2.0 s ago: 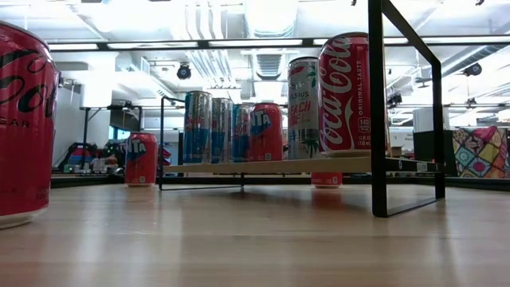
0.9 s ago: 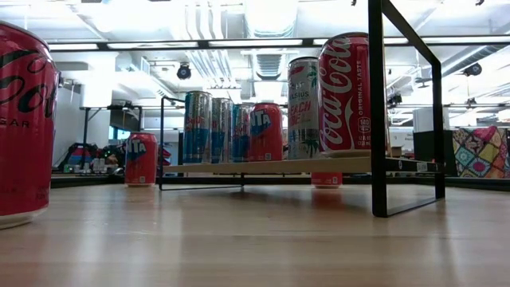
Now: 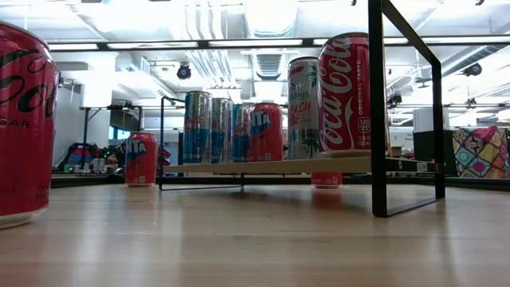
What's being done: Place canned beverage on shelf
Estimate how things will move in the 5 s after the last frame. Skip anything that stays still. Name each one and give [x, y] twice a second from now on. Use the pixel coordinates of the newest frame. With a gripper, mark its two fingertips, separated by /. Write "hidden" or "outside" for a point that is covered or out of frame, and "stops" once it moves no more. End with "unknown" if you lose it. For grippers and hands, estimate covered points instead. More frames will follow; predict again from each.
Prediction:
robot's right gripper: outside outside outside outside outside outside outside outside outside outside outside/[259, 21]

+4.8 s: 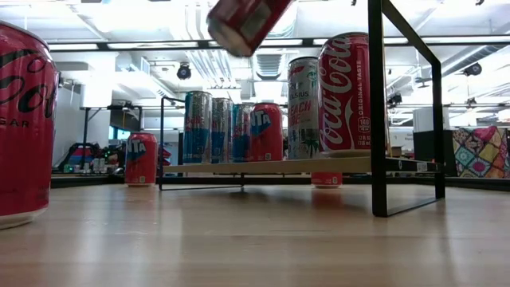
red Coke Zero can: [254, 7] [224, 46] [245, 95] [247, 101] [249, 107] [252, 111] [255, 116] [257, 119] stops
robot's right gripper: outside/[271, 4] [224, 15]/[240, 43] [244, 75]/[252, 85] [248, 91]/[257, 97] [246, 91]/[255, 97] [248, 92]/[256, 98] [255, 105]/[262, 109] [253, 105]/[261, 109] [251, 105]/[259, 109] stops

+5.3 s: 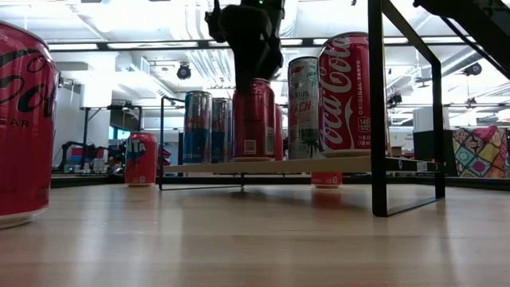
robot's left gripper: outside outside outside outside outside outside [242, 30]/[242, 30] [231, 64]/[231, 64] [226, 57]/[226, 57] [228, 46]/[228, 46] [238, 55]/[238, 55]
robot's right gripper: [243, 96]/[254, 102] [236, 76]/[248, 86] [238, 54]/[251, 66] outside outside/[291, 5] outside/[286, 16] [265, 35]/[266, 36] [251, 53]/[251, 53] [259, 67]/[259, 67] [256, 72]/[256, 72] [256, 71]/[256, 71]

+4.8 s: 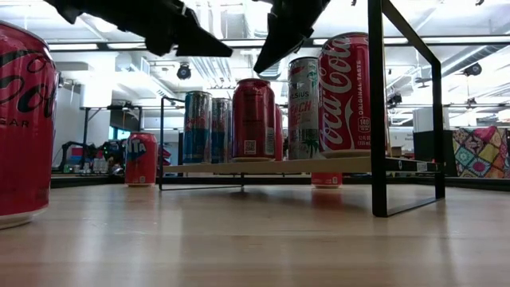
robot's left gripper: [231, 52]/[231, 52] [239, 57]/[239, 57] [242, 64]/[242, 64] [244, 69]/[244, 69] [243, 75]/[243, 75] [242, 78]/[242, 78] [243, 76]/[243, 76] [242, 67]/[242, 67] [220, 30]/[220, 30] [193, 2]/[193, 2] [188, 7]/[188, 7]
robot's right gripper: [256, 72]/[256, 72] [259, 68]/[259, 68] [256, 70]/[256, 70] [261, 75]/[261, 75] [262, 80]/[262, 80] [262, 82]/[262, 82] [262, 81]/[262, 81] [259, 74]/[259, 74] [244, 54]/[244, 54] [238, 64]/[238, 64] [232, 68]/[232, 68]

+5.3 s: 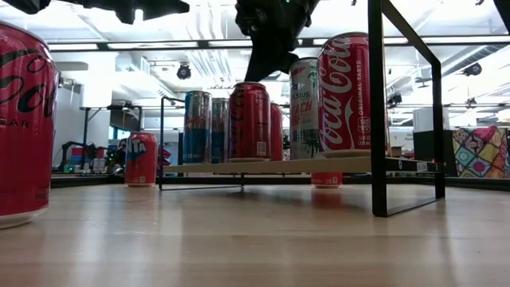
red Coke Zero can: [249, 122] [252, 124] [253, 124] [253, 124] [258, 124] [263, 124] [265, 124] stops
robot's right gripper: [248, 86]/[248, 86] [250, 90]/[250, 90] [246, 78]/[246, 78] [232, 76]/[232, 76] [243, 94]/[243, 94] [254, 95]/[254, 95] [253, 90]/[253, 90] [259, 88]/[259, 88] [260, 94]/[260, 94] [263, 96]/[263, 96] [262, 88]/[262, 88]

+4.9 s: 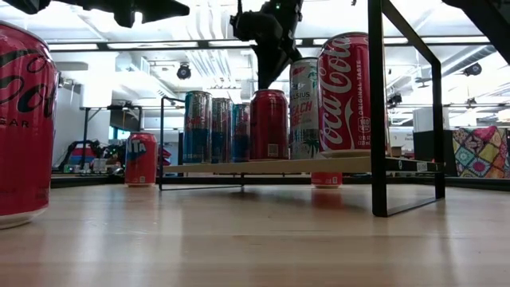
red Coke Zero can: [269, 125] [269, 125] [269, 125] [270, 125] [271, 126] [272, 126] [272, 126] [273, 126] [277, 127] [281, 127] [283, 127]
robot's right gripper: [263, 92]/[263, 92] [264, 88]/[264, 88] [267, 94]/[267, 94] [268, 96]/[268, 96] [271, 96]/[271, 96] [263, 87]/[263, 87] [248, 86]/[248, 86] [251, 95]/[251, 95] [261, 99]/[261, 99] [264, 102]/[264, 102] [267, 103]/[267, 103]

